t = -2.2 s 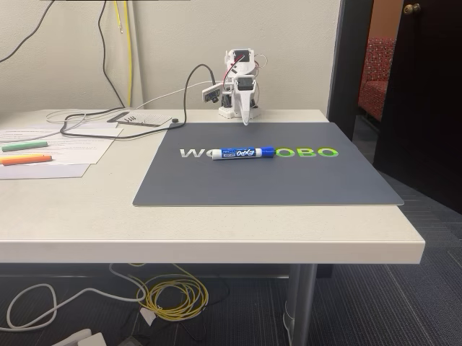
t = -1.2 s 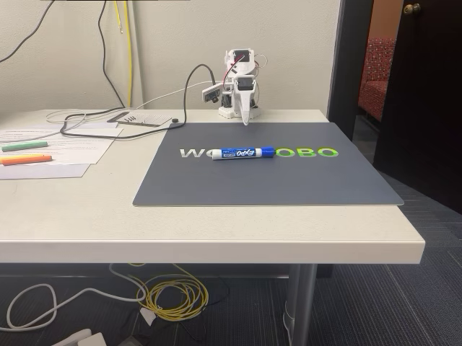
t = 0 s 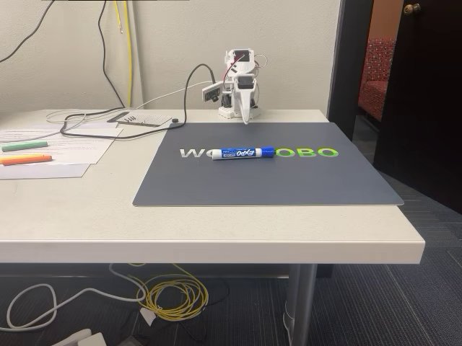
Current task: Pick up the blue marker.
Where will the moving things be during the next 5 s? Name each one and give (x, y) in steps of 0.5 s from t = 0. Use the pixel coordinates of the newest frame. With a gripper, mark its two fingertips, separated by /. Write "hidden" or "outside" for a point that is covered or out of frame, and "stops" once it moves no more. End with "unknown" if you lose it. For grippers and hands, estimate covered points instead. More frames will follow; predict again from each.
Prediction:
gripper: (246, 125)/(246, 124) (244, 114)/(244, 114) (246, 97)/(246, 97) (242, 108)/(242, 108) (241, 126)/(241, 125) (241, 134)/(241, 134) (242, 140)/(242, 140) (244, 148)/(244, 149) (244, 150)/(245, 154) (244, 153)/(245, 158) (244, 153)/(245, 159)

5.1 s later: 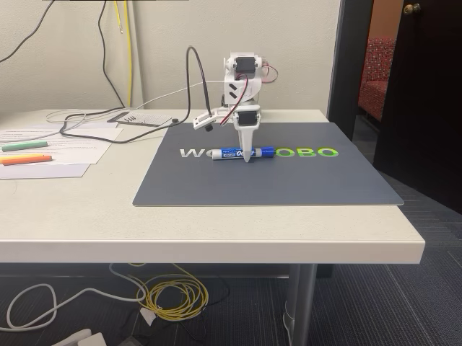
blue Expo marker: (244, 153) (245, 157) (245, 156) (245, 154) (250, 136) (252, 101) (253, 69) (252, 57) (250, 65) (248, 58) (247, 52)
gripper: (244, 156)/(245, 161) (245, 156)/(245, 158) (245, 155)/(245, 157) (245, 155)/(245, 156) (251, 136)/(251, 136) (254, 104)/(254, 103) (255, 73)/(254, 71) (252, 55)/(251, 53) (251, 73)/(251, 71) (247, 62)/(247, 59) (247, 57)/(247, 54)

